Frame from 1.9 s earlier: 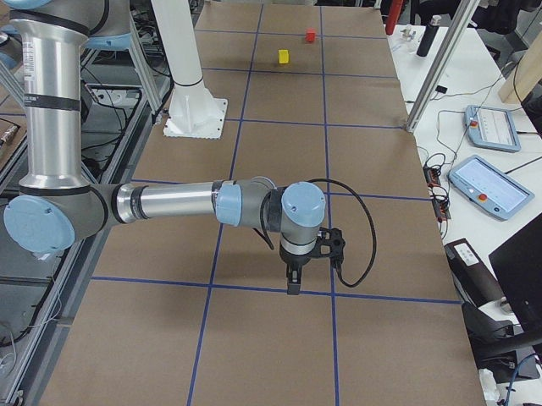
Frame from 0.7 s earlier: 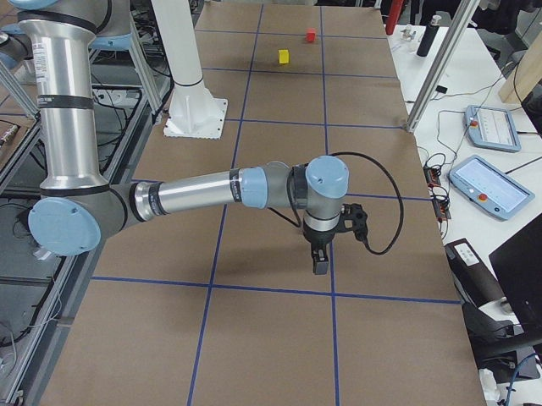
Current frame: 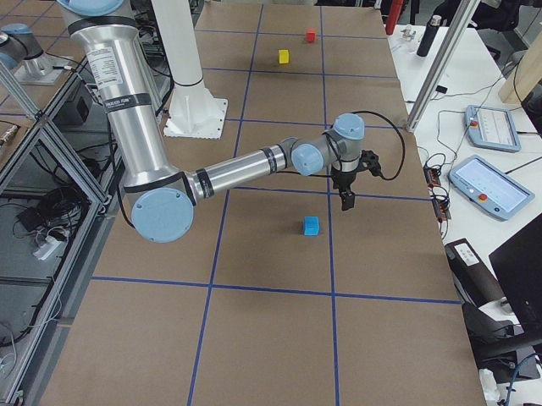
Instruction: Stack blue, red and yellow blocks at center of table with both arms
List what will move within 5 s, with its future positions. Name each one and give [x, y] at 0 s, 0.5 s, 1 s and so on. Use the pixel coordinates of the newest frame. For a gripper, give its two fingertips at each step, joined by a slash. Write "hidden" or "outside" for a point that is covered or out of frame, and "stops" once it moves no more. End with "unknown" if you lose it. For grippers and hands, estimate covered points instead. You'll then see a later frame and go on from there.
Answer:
blue block: [311, 226] [311, 226] [311, 226] [311, 226] [311, 226] [322, 206] [338, 179] [338, 155] [327, 134] [315, 113] [309, 116]
robot's right gripper: [336, 190]/[345, 210] [333, 194]/[339, 214] [322, 206]/[326, 226] [311, 211]/[315, 231] [302, 217]/[306, 237] [308, 211]/[311, 223] [327, 185]/[329, 198] [335, 134]/[337, 144] [315, 112]/[317, 120] [308, 107]/[308, 115] [304, 113]/[304, 120]

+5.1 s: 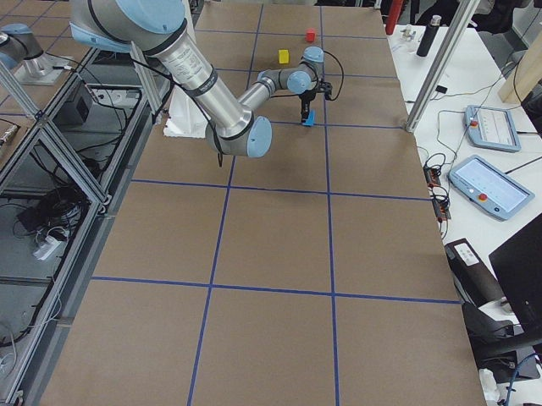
robot's left gripper: outside outside outside/[323, 0] [324, 7]/[325, 15] [322, 14]/[322, 22] [320, 16]/[320, 24] [318, 18]/[318, 26] [316, 25]/[317, 33] [312, 28]/[312, 36] stops
robot's right gripper: [303, 113]/[303, 121] [302, 112]/[302, 122] [314, 111]/[315, 124] [342, 125]/[346, 141] [356, 143]/[363, 160] [357, 145]/[364, 163] stops

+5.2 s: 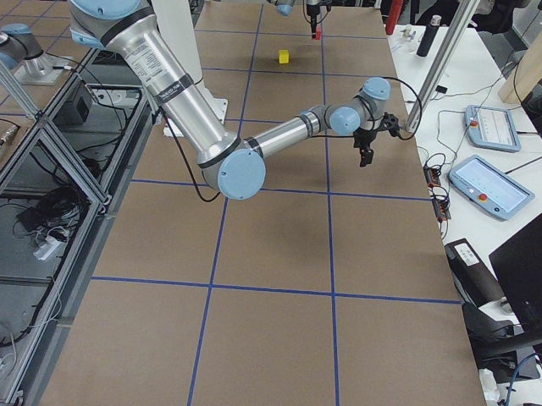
red block: [316, 33] [329, 46] [339, 60] [330, 80] [321, 100] [316, 103] [311, 106] [309, 107] stops
robot's left gripper: [314, 31]/[314, 35] [336, 30]/[336, 36] [335, 58]/[337, 64] [324, 90]/[326, 96] [317, 98]/[318, 105] [310, 103]/[312, 110] [307, 105]/[310, 112] [304, 106]/[306, 113] [303, 106]/[306, 113] [302, 100]/[306, 112] [308, 68]/[311, 78]

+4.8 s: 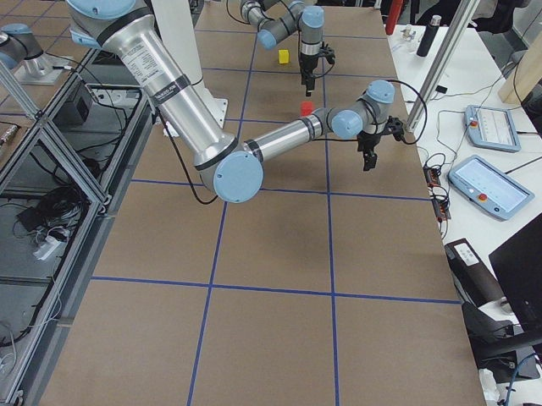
yellow block: [284, 57] [284, 57] [284, 57] [284, 57] [284, 57] [284, 57] [284, 57] [284, 57] [282, 52] [280, 46] [297, 47]
robot's left gripper: [303, 86]/[307, 97] [317, 35]/[317, 46] [310, 20]/[308, 29] [306, 24]/[307, 33] [302, 38]/[305, 47] [297, 43]/[300, 51] [293, 47]/[295, 55] [288, 48]/[290, 57] [284, 50]/[286, 57] [281, 39]/[282, 44] [303, 36]/[304, 42]

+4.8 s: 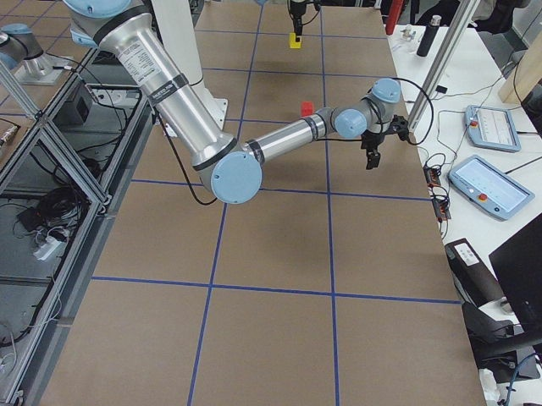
yellow block: [295, 41] [301, 58] [308, 75] [314, 91] [311, 94] [309, 97] stops
robot's left gripper: [293, 34]/[295, 40] [320, 44]/[322, 50] [325, 69]/[326, 76] [316, 84]/[317, 92] [313, 88]/[313, 95] [311, 90]/[312, 98] [310, 92]/[311, 99] [310, 92]/[311, 100] [315, 83]/[317, 95] [328, 41]/[328, 51] outside/[333, 8]
robot's right gripper: [363, 149]/[368, 168] [364, 149]/[369, 168] [364, 149]/[369, 168] [364, 150]/[369, 169] [363, 150]/[369, 169] [364, 150]/[369, 169] [365, 149]/[370, 169] [365, 149]/[370, 169] [366, 149]/[371, 169] [365, 153]/[370, 173] [360, 179]/[366, 199]

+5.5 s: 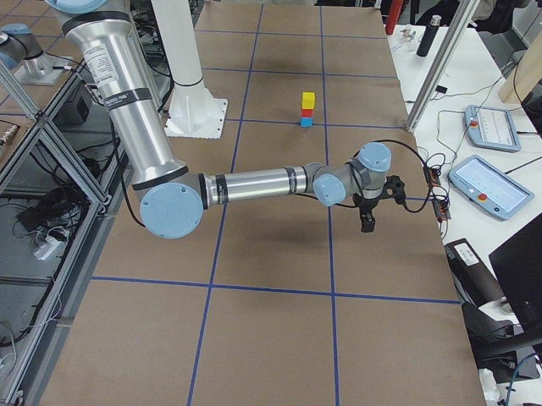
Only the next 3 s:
robot's right gripper: [358, 212]/[363, 236] [346, 245]/[351, 274] [331, 260]/[333, 290] [326, 259]/[327, 290] [327, 260]/[328, 290] [326, 259]/[327, 290] [314, 257]/[314, 287]

